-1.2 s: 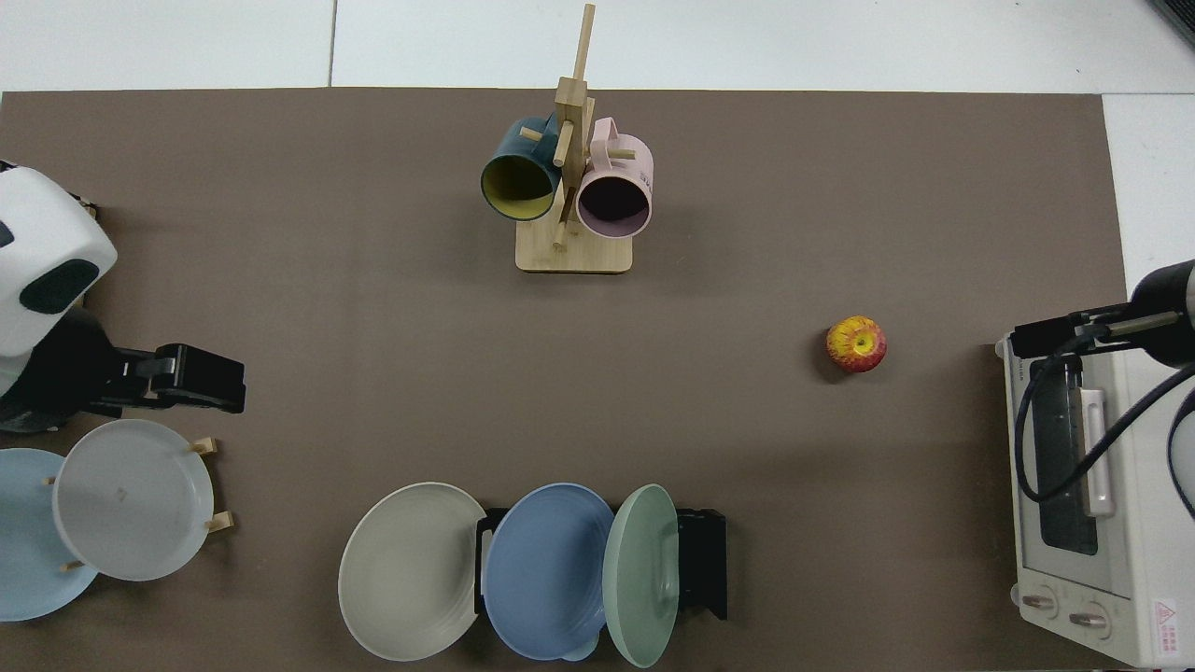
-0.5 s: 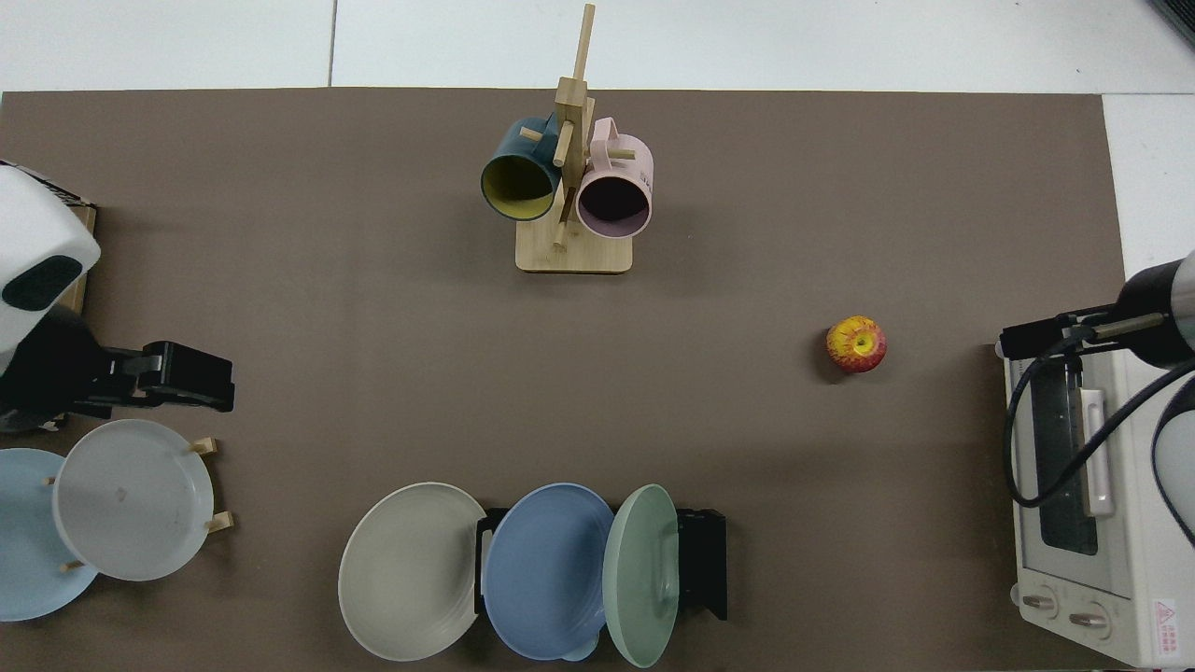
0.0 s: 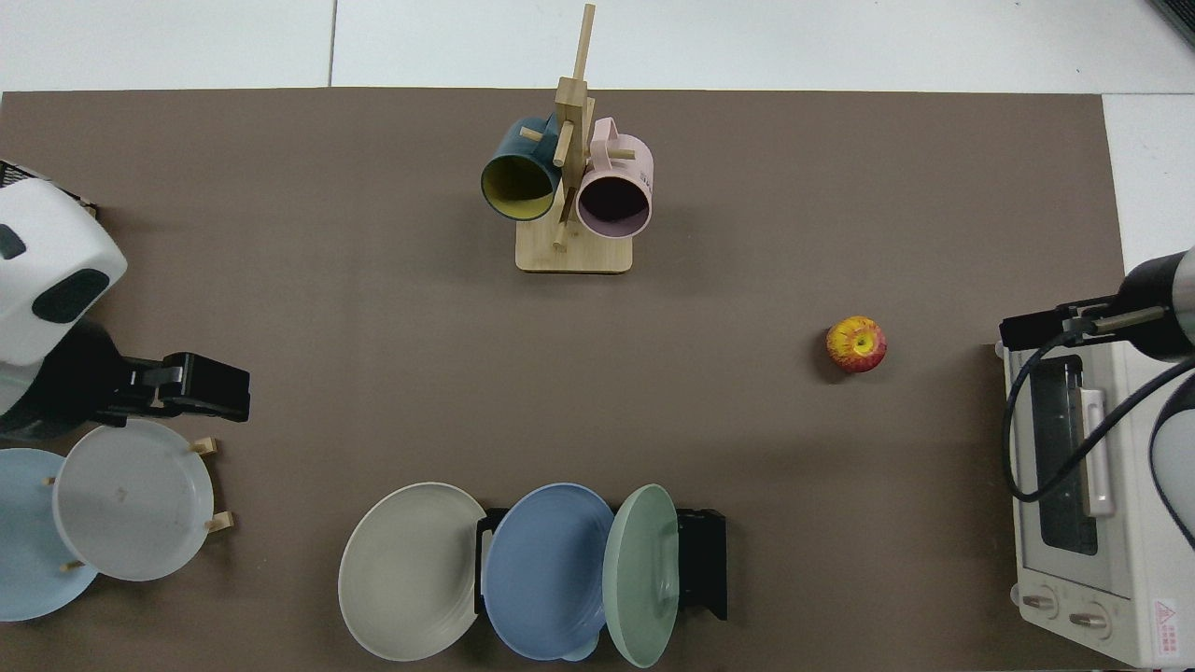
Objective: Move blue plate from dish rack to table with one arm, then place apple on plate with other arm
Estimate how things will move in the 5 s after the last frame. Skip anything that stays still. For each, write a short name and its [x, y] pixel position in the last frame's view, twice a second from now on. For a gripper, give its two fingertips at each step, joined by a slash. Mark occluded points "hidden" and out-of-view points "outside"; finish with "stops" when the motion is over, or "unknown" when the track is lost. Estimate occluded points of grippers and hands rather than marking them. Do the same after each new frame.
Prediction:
blue plate: [549, 571] [549, 571] [549, 571] [549, 571] [549, 571] [551, 572] [528, 560] [494, 514] [486, 415] [522, 365] [569, 372]
red and yellow apple: [857, 343] [857, 343] [857, 343] [857, 343] [857, 343] [857, 343] [857, 343] [857, 343] [858, 336] [831, 322] [766, 343]
robot's left gripper: [240, 410]/[125, 416] [326, 455]/[219, 454] [443, 499]/[354, 493] [458, 541]/[376, 531] [513, 551]/[442, 532] [545, 568]/[485, 550] [532, 561]/[521, 558] [447, 505]/[436, 502] [438, 408]/[428, 409] [486, 358]/[478, 360] [539, 371]/[530, 372]
robot's right gripper: [1107, 319]/[1011, 335] [1083, 292]/[992, 305] [1070, 284]/[980, 297] [1071, 288]/[982, 301] [1033, 314]/[950, 329] [934, 316]/[866, 332] [888, 315]/[824, 331] [890, 328]/[827, 343] [877, 334]/[830, 345] [864, 310]/[812, 318] [774, 346]/[723, 349]

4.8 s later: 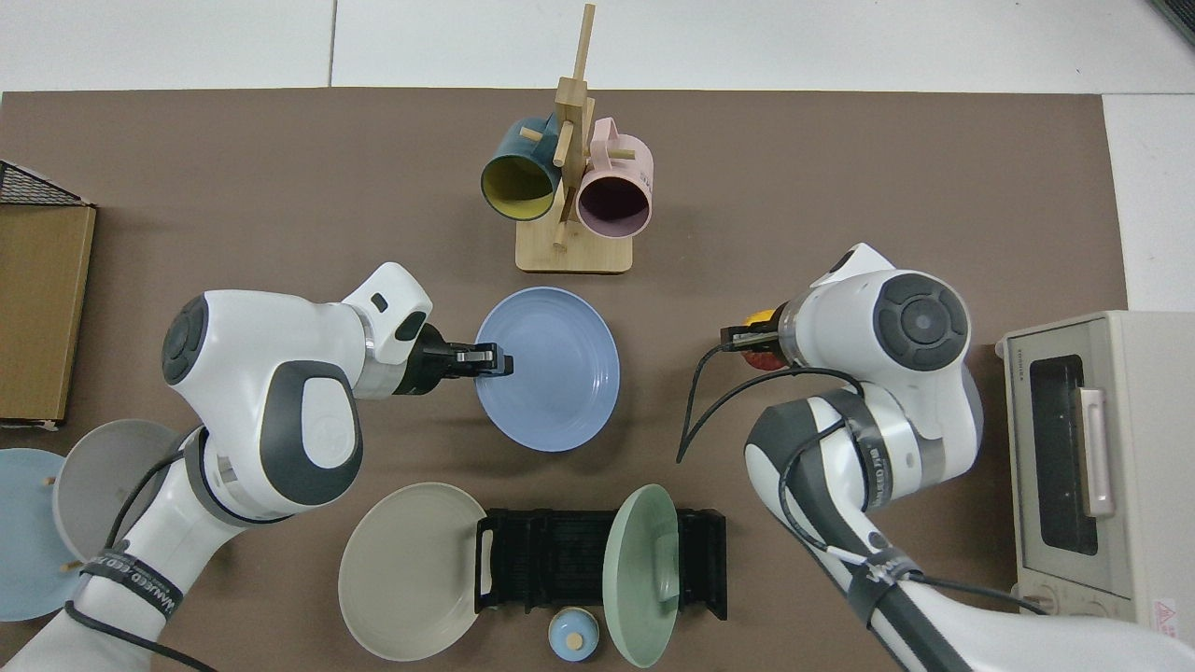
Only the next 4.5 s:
blue plate: [547, 368] [597, 377] [638, 384] stops
red and yellow apple: [769, 340] [762, 347] [747, 344] [684, 370] [652, 392] stops
robot's left gripper: [511, 365]/[503, 366] [564, 373]/[554, 373] [597, 354]/[538, 355] [513, 325]/[434, 321] [421, 380]/[320, 377] [353, 372]/[242, 374] [335, 365]/[223, 369] [307, 356]/[194, 363] [286, 342]/[172, 348] [261, 338]/[146, 342]
robot's right gripper: [790, 335]/[738, 339] [785, 342]/[734, 345] [769, 339]/[718, 341] [687, 384]/[635, 383] [676, 399]/[625, 398] [675, 395]/[620, 393] [706, 360]/[636, 354] [886, 307]/[804, 308] [1014, 326]/[926, 342] [1064, 345]/[971, 367]

